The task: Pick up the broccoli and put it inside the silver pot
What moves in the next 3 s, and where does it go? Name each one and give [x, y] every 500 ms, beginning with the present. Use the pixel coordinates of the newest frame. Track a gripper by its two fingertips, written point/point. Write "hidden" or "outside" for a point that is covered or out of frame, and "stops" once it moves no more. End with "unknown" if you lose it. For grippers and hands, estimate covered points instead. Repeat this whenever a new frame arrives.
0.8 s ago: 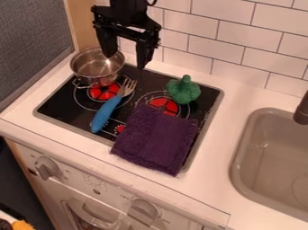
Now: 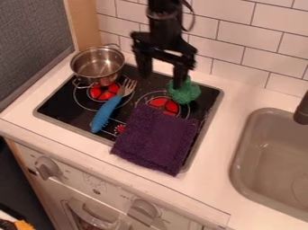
green toy broccoli: [184, 91] [183, 91] [181, 91] [182, 92] [185, 91] [155, 58] [94, 34]
black robot gripper: [145, 77]/[178, 89] [156, 79]/[187, 90] [167, 80]/[196, 92] [174, 83]/[196, 91] [178, 83]/[192, 88] [148, 50]/[162, 55] [87, 28]/[101, 31]

